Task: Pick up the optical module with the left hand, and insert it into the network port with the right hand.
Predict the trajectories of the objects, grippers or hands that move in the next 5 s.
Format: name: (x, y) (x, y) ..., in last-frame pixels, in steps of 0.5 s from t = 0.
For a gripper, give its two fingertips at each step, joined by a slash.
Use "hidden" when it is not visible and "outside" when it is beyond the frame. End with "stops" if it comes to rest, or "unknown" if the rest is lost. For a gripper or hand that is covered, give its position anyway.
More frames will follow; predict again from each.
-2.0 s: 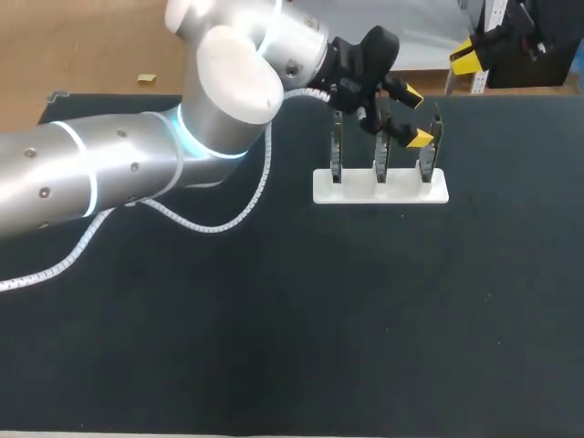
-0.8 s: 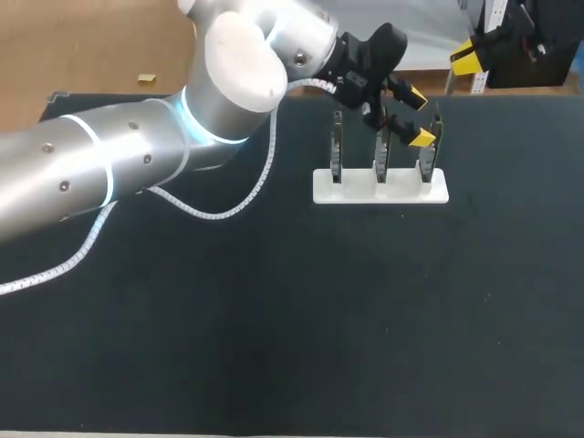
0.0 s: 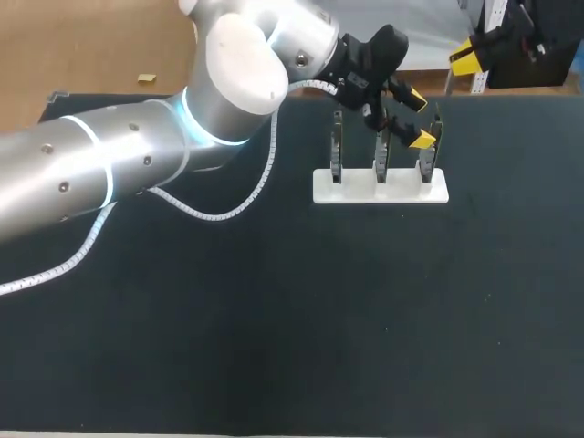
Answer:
small silver optical module: (451, 78) (448, 86) (444, 95) (442, 99) (439, 103) stops
robot's right gripper: (452, 68)/(451, 63) (451, 76)/(449, 71) (448, 86)/(447, 81) (446, 90)/(444, 85) (443, 94)/(441, 89) stops

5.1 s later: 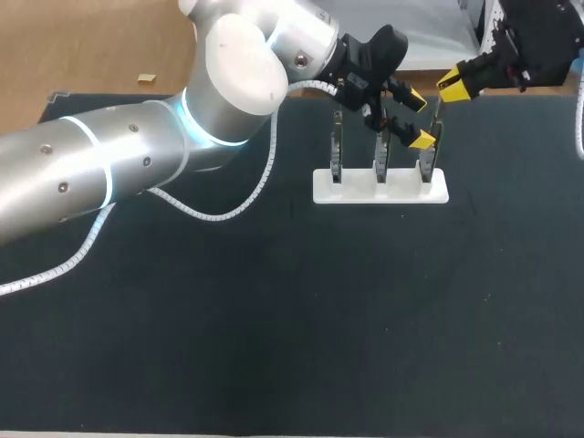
small silver optical module: (439, 104) (439, 106) (438, 108) (438, 110) (438, 110) (438, 110) (438, 110) (438, 110) (436, 118) (435, 123) (435, 125)
robot's right gripper: (442, 95)/(440, 90) (440, 98)/(439, 93) (440, 101)/(438, 96) (441, 105)/(437, 90) (449, 96)/(438, 64) (448, 80)/(439, 54) (441, 74)/(441, 73) (440, 82)/(440, 81) (438, 89)/(438, 89) (437, 96)/(437, 96) (436, 100)/(436, 100)

